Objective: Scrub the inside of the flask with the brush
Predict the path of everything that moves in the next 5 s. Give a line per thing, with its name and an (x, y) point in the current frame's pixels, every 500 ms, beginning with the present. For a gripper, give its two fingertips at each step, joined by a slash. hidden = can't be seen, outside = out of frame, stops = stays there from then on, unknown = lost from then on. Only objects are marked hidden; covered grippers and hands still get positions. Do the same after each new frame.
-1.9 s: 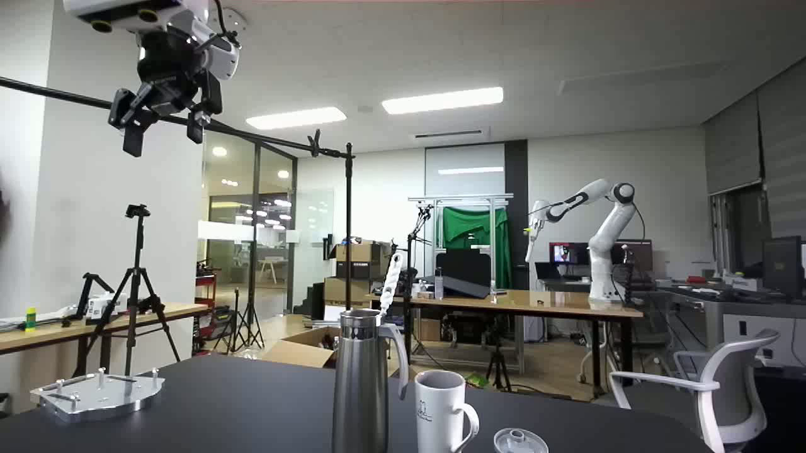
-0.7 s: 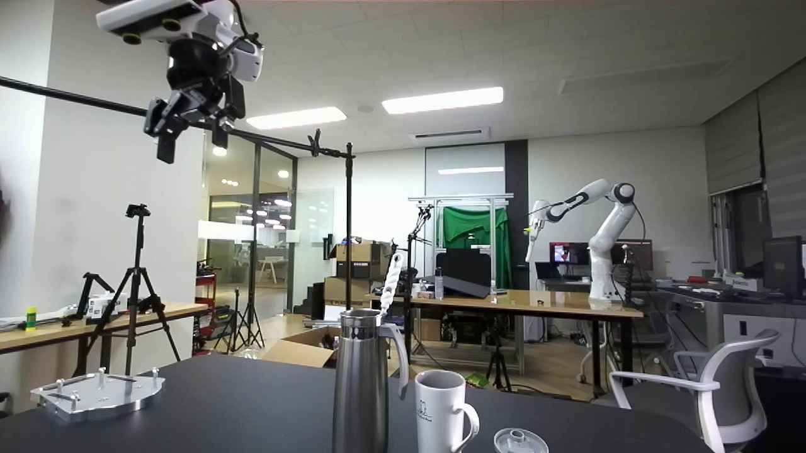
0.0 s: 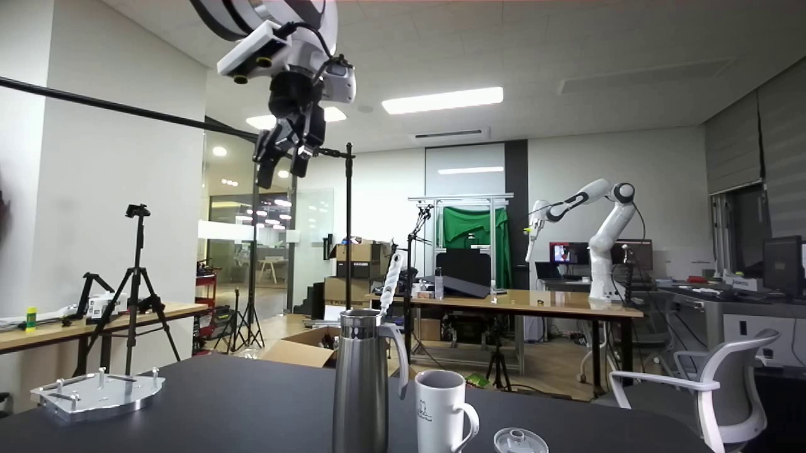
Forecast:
white bottle brush: (375, 332) (375, 332) (375, 332) (375, 332) (375, 332) (375, 332) (375, 332) (375, 332) (374, 329) (365, 305) (356, 282)
gripper: (297, 177)/(264, 187) (309, 185)/(283, 192) (309, 185)/(283, 192) (317, 194)/(300, 203) (359, 224)/(354, 229) (389, 242)/(391, 246) (395, 259)/(398, 267) (393, 275)/(395, 281) (389, 272)/(389, 274) (378, 247)/(376, 249) (359, 210)/(356, 213)

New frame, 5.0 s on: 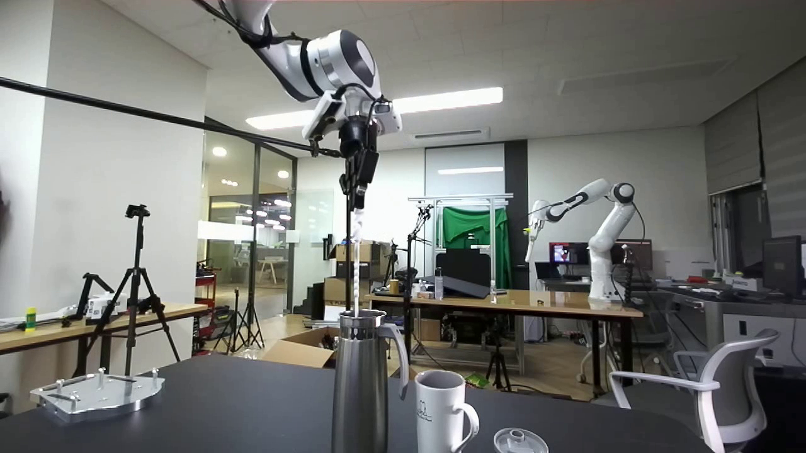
white bottle brush: (356, 282) (363, 310) (361, 324) (355, 283) (357, 329) (358, 334) (359, 333) (359, 327) (356, 292) (356, 317) (356, 298)
gripper: (359, 210)/(356, 213) (374, 233)/(370, 235) (364, 264)/(359, 265) (351, 208)/(346, 209) (362, 269)/(357, 269) (357, 225)/(352, 227) (366, 221)/(361, 223) (365, 264)/(360, 265) (358, 204)/(353, 206) (367, 271)/(362, 272) (362, 213)/(356, 216)

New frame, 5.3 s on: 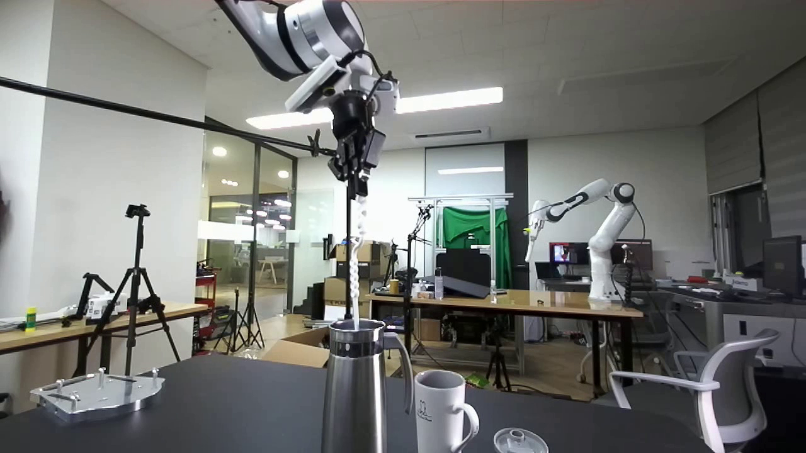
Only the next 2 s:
white bottle brush: (355, 272) (350, 326) (344, 321) (340, 290) (327, 330)
steel flask with gray handle: (358, 398) (352, 398) (341, 397) stops
gripper: (362, 197)/(356, 200) (369, 262)/(364, 263) (365, 262)/(360, 263) (355, 219)/(348, 220) (353, 204)/(329, 211)

